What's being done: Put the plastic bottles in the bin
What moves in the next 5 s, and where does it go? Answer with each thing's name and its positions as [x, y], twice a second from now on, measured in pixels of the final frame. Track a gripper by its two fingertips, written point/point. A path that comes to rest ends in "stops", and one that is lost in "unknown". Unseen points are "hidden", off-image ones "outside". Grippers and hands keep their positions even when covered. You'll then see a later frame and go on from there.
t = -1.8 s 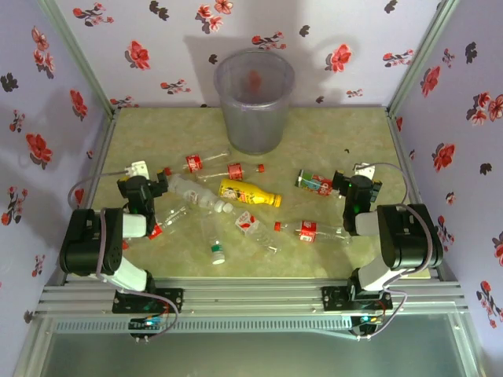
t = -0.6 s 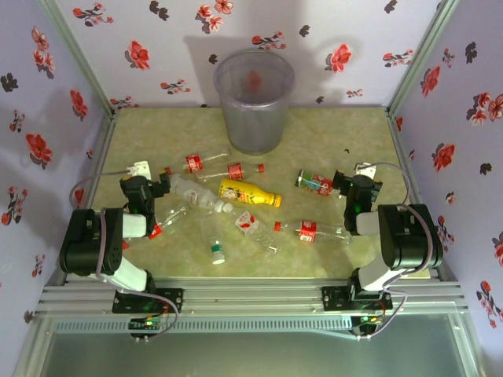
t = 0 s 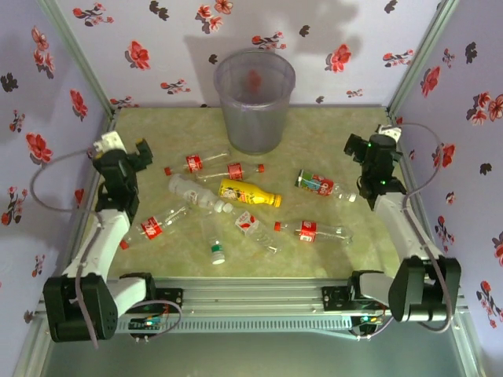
bottle with green and red label: [323, 185] [323, 185] [323, 185] [323, 183] [324, 185] [320, 185] [316, 179] [316, 178] [316, 179] [316, 172] [312, 142]
robot's left gripper: [107, 153]/[137, 142] [126, 135]/[154, 123] [137, 145]/[162, 133] [137, 146]/[163, 134] stops
robot's right gripper: [358, 139]/[386, 150] [341, 180]/[358, 200] [332, 185]/[343, 210] [329, 178]/[337, 202] [328, 177]/[337, 198] [330, 174]/[337, 190] [331, 142]/[342, 164] [315, 161]/[328, 183] [315, 170]/[325, 188] [317, 172]/[324, 184] [323, 132]/[329, 144]

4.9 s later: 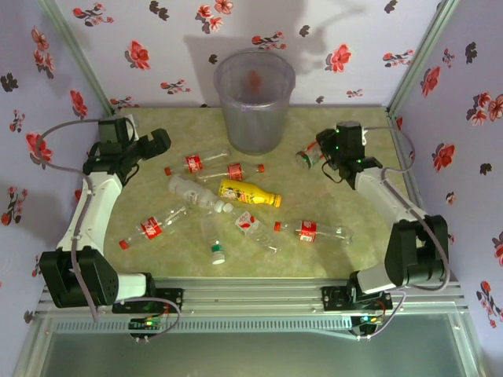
bottle with green and red label: [317, 148] [292, 118] [267, 89] [252, 81] [254, 103] [255, 114] stops
robot's left gripper: [138, 148]/[163, 137] [139, 150]/[165, 139] [139, 150]/[165, 139] [139, 150]/[165, 139] [139, 150]/[165, 139] [139, 150]/[165, 139] [139, 150]/[165, 139] [146, 152]/[171, 142] [154, 157]/[179, 148] stops
robot's right gripper: [322, 137]/[328, 149] [303, 65]/[309, 74] [258, 53]/[267, 59] [248, 70]/[260, 74] [245, 79]/[261, 84] [241, 74]/[260, 79] [262, 60]/[285, 67] [302, 144]/[326, 148] [308, 229]/[339, 222] [299, 237]/[327, 227] [302, 234]/[330, 225]

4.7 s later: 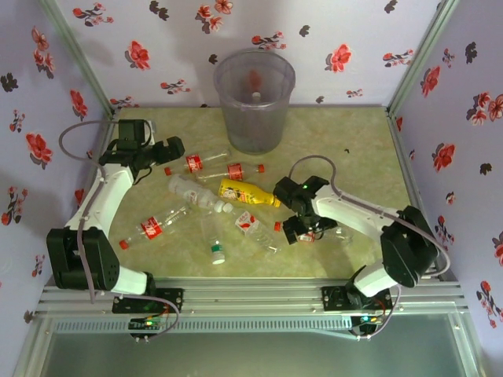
large red-capped cola bottle: [315, 232] [318, 227] [320, 223] [322, 197] [323, 138] [307, 78] [278, 52] [259, 65] [255, 78] [254, 79] [250, 98]
robot's right gripper: [297, 238]/[325, 227] [305, 229]/[333, 222] [310, 222]/[334, 218] [315, 215]/[331, 213] [324, 145]/[341, 148] [301, 74]/[315, 77] [280, 24]/[293, 27] [248, 62]/[260, 63] [245, 79]/[257, 80] [244, 80]/[259, 80] [242, 74]/[262, 74]

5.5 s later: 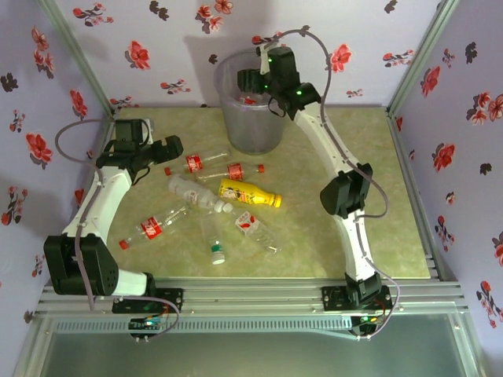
water bottle with red and white label: [253, 229] [253, 229] [253, 229] [253, 230] [252, 231] [257, 222] [271, 157] [288, 77] [282, 58] [276, 67] [272, 73]
robot's right gripper: [241, 76]/[262, 74] [267, 111]/[291, 104] [252, 198]/[269, 186] [240, 233]/[257, 218] [243, 239]/[258, 226] [245, 234]/[259, 223] [257, 170]/[271, 162] [275, 86]/[290, 84] [277, 36]/[291, 39] [269, 65]/[282, 67] [263, 70]/[281, 71]

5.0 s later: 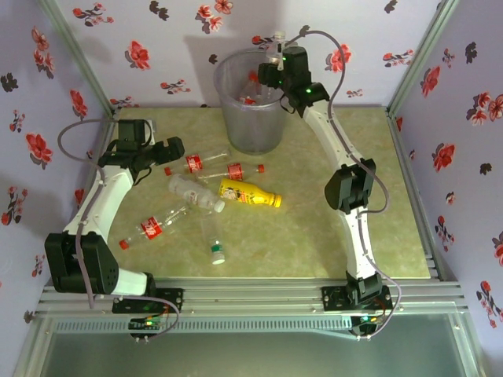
water bottle with red and white label: [272, 72] [268, 88] [264, 103] stops
yellow bottle: [248, 193] [248, 193] [248, 193] [248, 193] [248, 193] [248, 193] [248, 193] [249, 194] [250, 195] [251, 177] [261, 121]
robot's right gripper: [263, 70]/[281, 71] [261, 69]/[282, 71] [258, 69]/[281, 68] [257, 104]/[280, 91] [267, 184]/[283, 168] [249, 205]/[262, 187] [245, 208]/[258, 188] [244, 205]/[255, 189] [245, 203]/[255, 190] [247, 197]/[257, 183] [254, 143]/[269, 130]

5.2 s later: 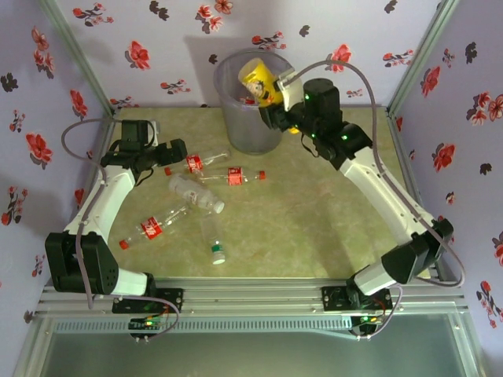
yellow bottle: [269, 93] [255, 60] [254, 63] [255, 75] [257, 89] [262, 111] [263, 115] stops
robot's right gripper: [263, 106]/[281, 95] [249, 64]/[269, 57] [249, 69]/[266, 63] [251, 83]/[268, 78] [249, 83]/[270, 77] [248, 78]/[270, 71] [246, 69]/[270, 60] [251, 121]/[273, 107] [233, 183]/[249, 168] [205, 226]/[229, 214] [204, 230]/[225, 221]

